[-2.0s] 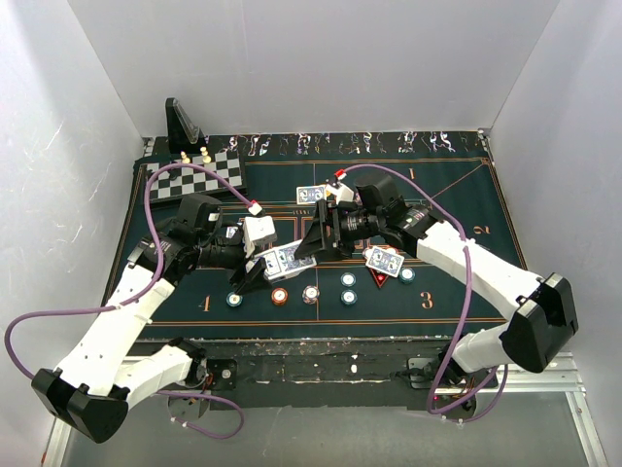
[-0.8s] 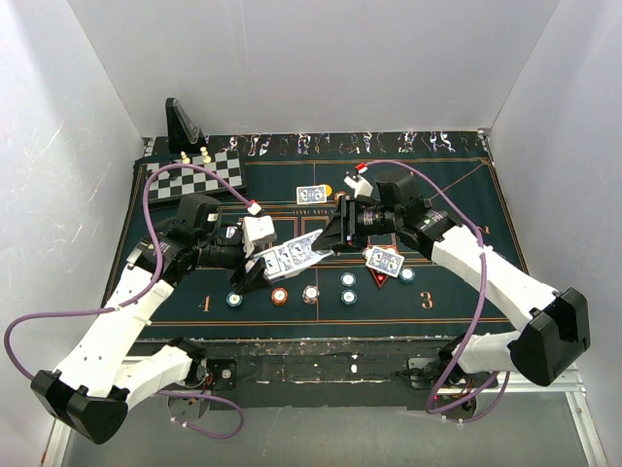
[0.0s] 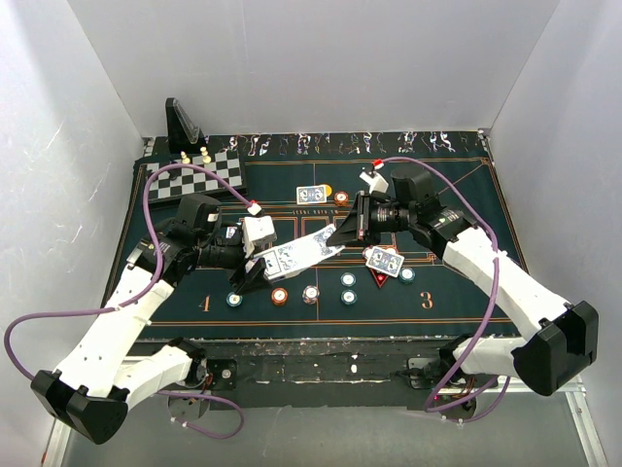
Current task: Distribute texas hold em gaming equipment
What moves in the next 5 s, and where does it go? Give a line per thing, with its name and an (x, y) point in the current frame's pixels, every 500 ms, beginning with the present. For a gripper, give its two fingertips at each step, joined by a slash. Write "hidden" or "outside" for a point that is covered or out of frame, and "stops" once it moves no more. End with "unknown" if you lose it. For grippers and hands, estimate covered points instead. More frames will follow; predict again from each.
blue-backed playing card: (321, 244) (331, 229) (331, 186) (283, 193) (253, 215) (254, 222) stops
robot's right gripper: (328, 241)/(328, 241) (337, 225)/(337, 225) (340, 183)/(340, 183) (289, 189)/(289, 189) (255, 215)/(255, 215) (253, 212)/(269, 222) (267, 211)/(286, 220) (318, 187)/(333, 198) (310, 222)/(323, 229) (300, 241)/(315, 246) (306, 243)/(311, 245)

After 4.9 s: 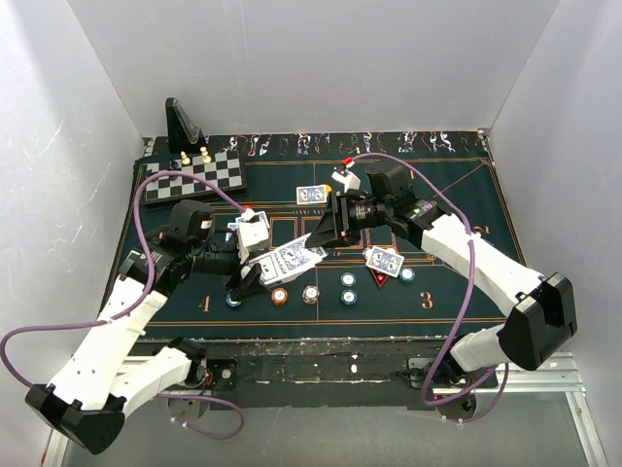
blue-backed playing card: (301, 253) (304, 252) (311, 249) (314, 244) (316, 242) (316, 220) (313, 188) (312, 188) (317, 194) (311, 196) (311, 197)
robot's right gripper: (305, 243)/(312, 245) (309, 242)/(314, 244) (316, 239)/(319, 240) (324, 230)/(326, 231) (327, 229)/(327, 229) (329, 210)/(329, 210) (325, 177)/(325, 177) (323, 178)/(323, 178) (329, 179)/(334, 183) (329, 169)/(345, 180) (319, 205)/(330, 213)

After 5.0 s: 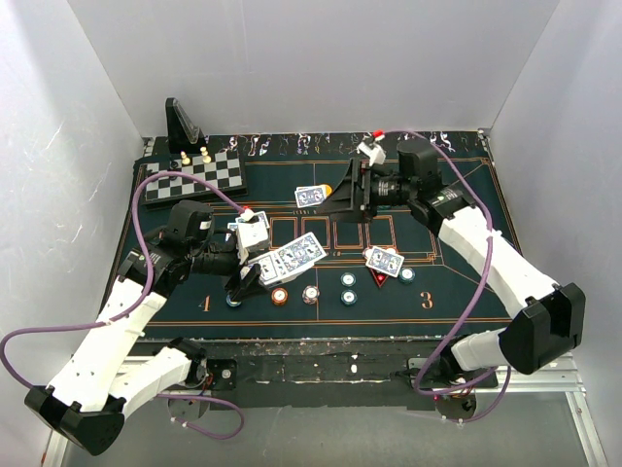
blue-backed playing card: (301, 252) (301, 253) (302, 252) (308, 247) (329, 235) (364, 238) (384, 249) (386, 252) (378, 258) stops
robot's right gripper: (316, 209)/(328, 217) (303, 247)/(315, 251) (307, 248)/(310, 249) (314, 244)/(315, 245) (335, 224)/(335, 224) (374, 241)/(374, 241) (394, 246)/(394, 246) (400, 248)/(406, 253) (370, 216)/(389, 228) (302, 234)/(318, 239) (286, 254)/(303, 258)

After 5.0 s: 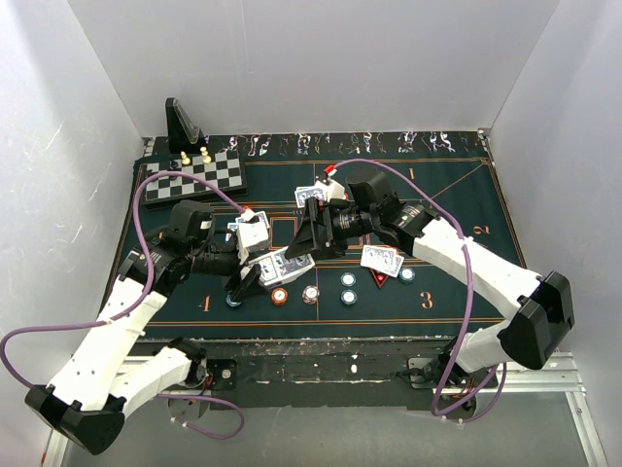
blue-backed playing card with red pips: (292, 261) (293, 261) (296, 258) (300, 254) (304, 252) (310, 249) (319, 286) (319, 273) stops
robot's right gripper: (285, 254)/(303, 258) (289, 258)/(301, 261) (296, 251)/(306, 253) (304, 248)/(310, 249) (317, 239)/(321, 240) (323, 237)/(323, 237) (320, 238)/(329, 243) (333, 236)/(344, 242) (324, 263)/(339, 269) (318, 272)/(335, 278) (314, 272)/(332, 278)

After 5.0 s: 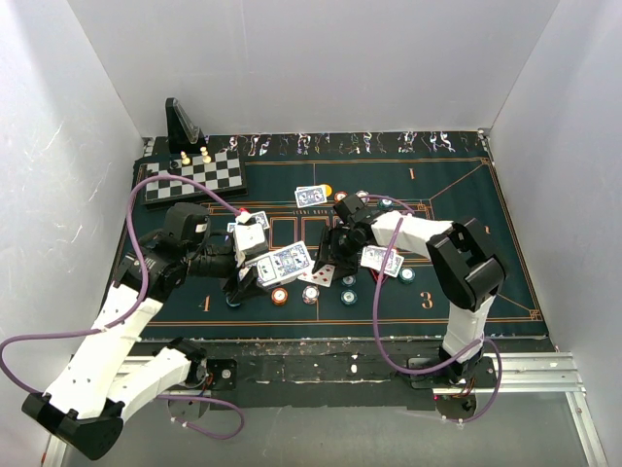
blue-backed playing card with red pips: (317, 273) (302, 278) (298, 279) (295, 280) (287, 281) stops
blue-backed playing card: (291, 260) (291, 260) (290, 260) (290, 261) (290, 261) (290, 260) (293, 258) (294, 257) (295, 254) (301, 249) (308, 246)
robot's right gripper: (314, 272)/(331, 278) (296, 260)/(313, 267) (301, 254)/(318, 260) (294, 267)/(311, 272) (284, 255)/(300, 260) (313, 210)/(334, 219) (313, 224)/(331, 231) (292, 250)/(311, 255) (291, 252)/(303, 256) (300, 246)/(311, 250) (309, 242)/(315, 244)

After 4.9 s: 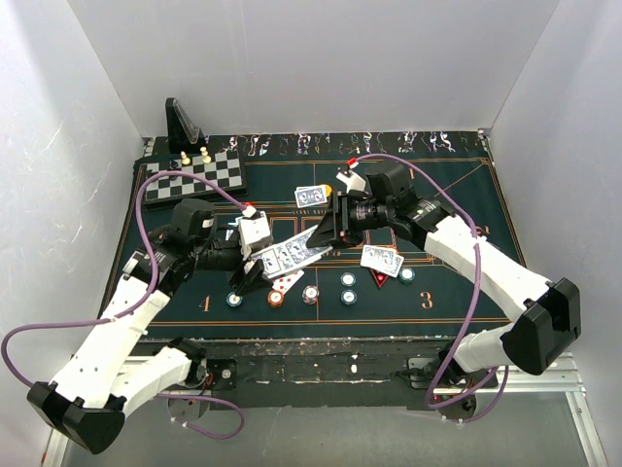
card box with deck of cards: (284, 261) (283, 261) (281, 262) (279, 264) (274, 270) stops
blue-backed playing card: (307, 246) (313, 243) (317, 235) (331, 209) (339, 209) hidden hidden hidden (296, 253) stops
robot's left gripper: (267, 257)/(274, 281) (267, 258)/(273, 282) (266, 258)/(273, 282) (266, 260)/(273, 284) (262, 267)/(269, 292) (260, 270)/(266, 295) (258, 272)/(265, 298) (258, 273)/(264, 298) (258, 273)/(264, 298) (258, 272)/(264, 298) (260, 268)/(266, 294)
robot's right gripper: (307, 242)/(314, 245) (316, 242)/(317, 243) (320, 232)/(320, 232) (328, 205)/(328, 205) (342, 204)/(342, 204) (325, 212)/(325, 212) (307, 230)/(307, 230) (290, 256)/(295, 253) (284, 259)/(298, 252) (297, 205)/(321, 203) (316, 226)/(331, 231)

